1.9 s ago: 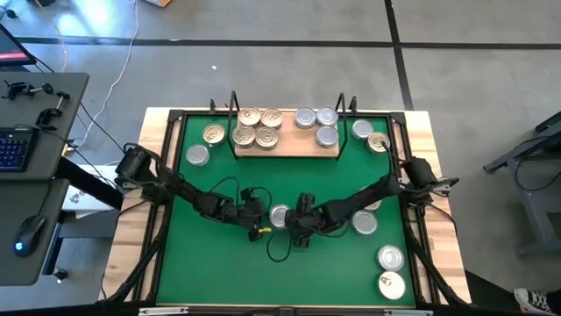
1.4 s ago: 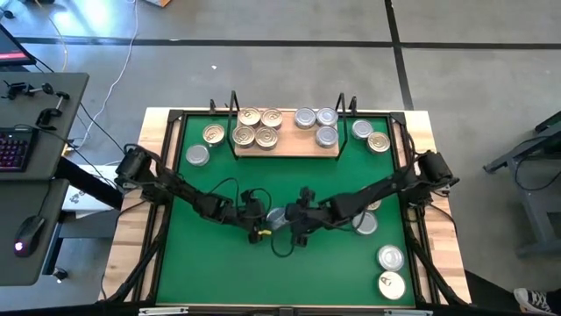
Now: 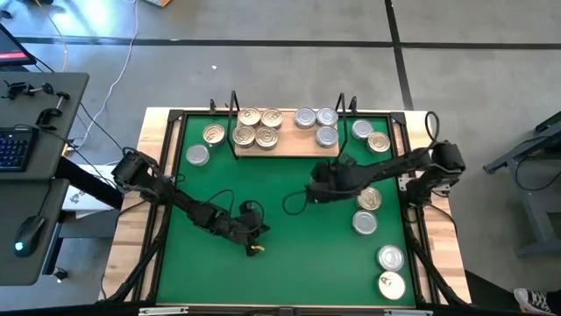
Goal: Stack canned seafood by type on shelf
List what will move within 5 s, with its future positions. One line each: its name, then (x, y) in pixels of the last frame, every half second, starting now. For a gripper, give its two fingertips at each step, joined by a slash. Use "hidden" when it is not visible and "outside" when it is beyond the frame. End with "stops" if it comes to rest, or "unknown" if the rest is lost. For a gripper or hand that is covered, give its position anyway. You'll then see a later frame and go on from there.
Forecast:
silver can: hidden hidden hidden hidden (337, 167) (322, 170) (307, 173) (305, 181) (311, 191) (299, 207) (285, 220)
robot's left gripper: (270, 230)/(270, 230) (269, 231)/(269, 231) (269, 231)/(269, 231) (269, 231)/(269, 231) (271, 232)/(271, 232) (274, 227)/(274, 227) (275, 206)/(277, 211) (275, 204)/(277, 209) (276, 207)/(277, 211) (274, 217)/(275, 222) (271, 221)/(273, 226)
robot's right gripper: (324, 176)/(330, 168) (320, 191)/(325, 182) (348, 154)/(355, 147) (358, 159)/(362, 151) (347, 161)/(353, 156) (326, 193)/(329, 185) (308, 198)/(310, 189) (318, 189)/(324, 175) (310, 190)/(312, 183) (291, 209)/(292, 205) (272, 225)/(275, 218)

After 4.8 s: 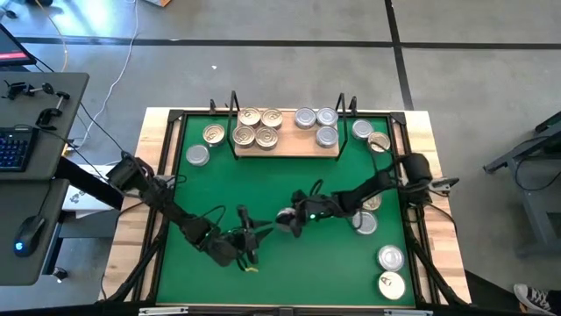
silver can: (286, 219) (283, 221) (286, 220) (286, 220) (287, 220) (283, 211) (278, 199) (273, 188) (276, 199) (277, 208) (277, 209)
robot's left gripper: (272, 223)/(273, 228) (274, 223)/(276, 229) (279, 212)/(281, 217) (280, 209)/(280, 210) (279, 214)/(279, 214) (274, 216)/(274, 216) (263, 211)/(263, 211) (266, 195)/(266, 195) (272, 188)/(272, 188) (277, 204)/(277, 204) (268, 202)/(268, 202)
robot's right gripper: (277, 221)/(278, 217) (275, 221)/(278, 208) (298, 230)/(303, 215) (300, 243)/(305, 227) (299, 242)/(304, 226) (296, 240)/(293, 225) (294, 209)/(295, 194) (291, 206)/(291, 190) (293, 226)/(294, 211) (293, 233)/(295, 217) (290, 231)/(292, 215)

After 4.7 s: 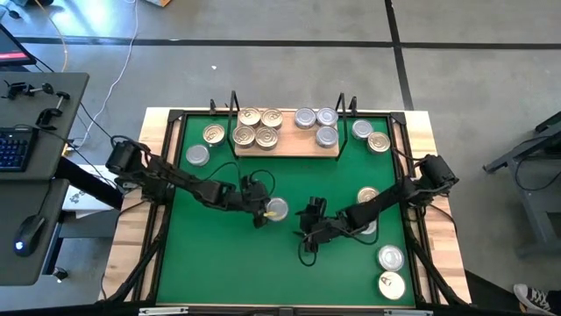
silver can: (276, 209) (277, 210) (276, 217) (275, 218) (277, 218) (274, 221) (275, 216) (275, 221) (275, 224) stops
robot's left gripper: (271, 201)/(271, 201) (267, 204)/(267, 204) (266, 211)/(266, 211) (268, 214)/(268, 214) (268, 216)/(268, 216) (274, 213)/(274, 213) (276, 203)/(276, 203) (276, 212)/(276, 212) (277, 218)/(277, 218) stops
robot's right gripper: (293, 231)/(295, 215) (287, 232)/(288, 215) (290, 230)/(287, 215) (290, 231)/(287, 215) (288, 232)/(284, 218) (281, 231)/(280, 215) (285, 239)/(284, 224) (285, 243)/(282, 228) (284, 243)/(282, 228) (284, 246)/(281, 230) (282, 240)/(280, 225)

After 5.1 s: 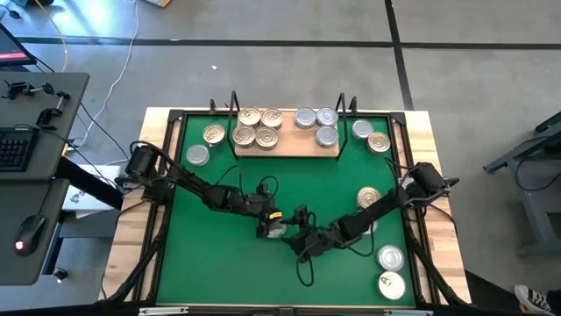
silver can: (275, 227) (276, 228) (302, 212) (299, 177) (301, 156) (302, 145) (303, 139) stops
robot's left gripper: (279, 216)/(279, 216) (279, 216)/(279, 216) (258, 202)/(258, 202) (254, 202)/(254, 202) (254, 207)/(254, 207) (255, 208)/(255, 208) (255, 209)/(255, 209) (255, 209)/(255, 209) (256, 209)/(256, 209) (255, 209)/(255, 209) (230, 192)/(230, 192)
robot's right gripper: (281, 237)/(280, 222) (276, 231)/(276, 222) (305, 215)/(306, 207) (301, 182)/(302, 175) (302, 160)/(302, 154) (304, 149)/(304, 143) (305, 151)/(306, 137) (293, 151)/(296, 142) (303, 141)/(304, 140) (305, 137)/(305, 137) (292, 209)/(292, 209)

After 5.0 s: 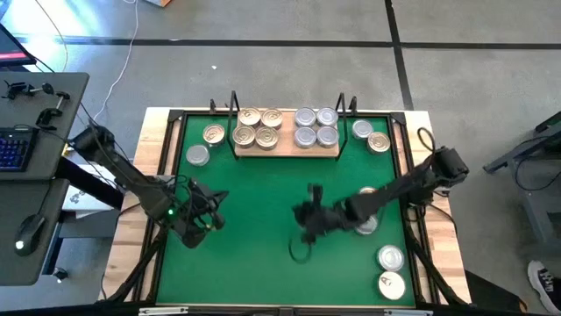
silver can: (197, 155) (197, 155) hidden hidden (249, 205) (252, 208) (254, 209) (259, 210) (271, 211) (275, 212) (271, 217)
robot's left gripper: (230, 192)/(230, 192) (202, 173)/(202, 173) (198, 154)/(198, 154) (201, 160)/(201, 160) (227, 195)/(227, 195) (280, 226)/(280, 226) (250, 206)/(250, 206) (241, 208)/(241, 208) (263, 218)/(263, 218) (270, 219)/(270, 219) (253, 219)/(253, 219)
robot's right gripper: (292, 209)/(292, 209) (326, 213)/(326, 213) (325, 212)/(325, 212) (325, 213)/(325, 213) (325, 213)/(325, 213) (324, 213)/(324, 213) (303, 216)/(307, 209) (301, 224)/(302, 211) (287, 225)/(287, 209) (281, 224)/(281, 206) (281, 228)/(281, 210)

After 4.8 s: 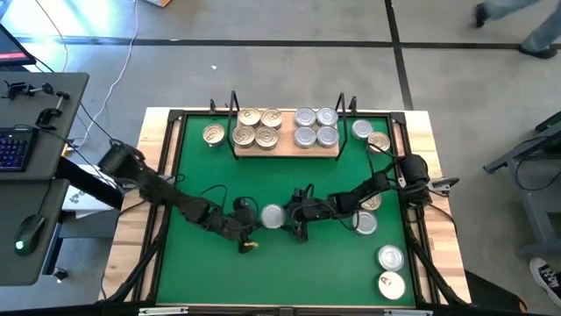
silver can: (273, 216) (268, 218) (272, 217) (273, 216) (272, 216) (271, 215) (273, 216) (273, 216) (274, 219) (277, 213) (280, 194)
robot's left gripper: (264, 226)/(264, 226) (256, 210)/(256, 211) (267, 212)/(267, 212) (268, 214)/(268, 214) (254, 217)/(254, 217) (262, 207)/(263, 208) (265, 207)/(265, 207) (266, 208)/(266, 208) (269, 213)/(269, 213) (272, 210)/(272, 210) (273, 208)/(273, 208)
robot's right gripper: (281, 228)/(280, 210) (281, 228)/(281, 210) (277, 228)/(279, 212) (280, 224)/(285, 210) (284, 225)/(290, 211) (287, 231)/(292, 215) (291, 240)/(293, 220) (281, 240)/(279, 222) (286, 236)/(284, 217) (291, 233)/(292, 215) (281, 240)/(280, 221)

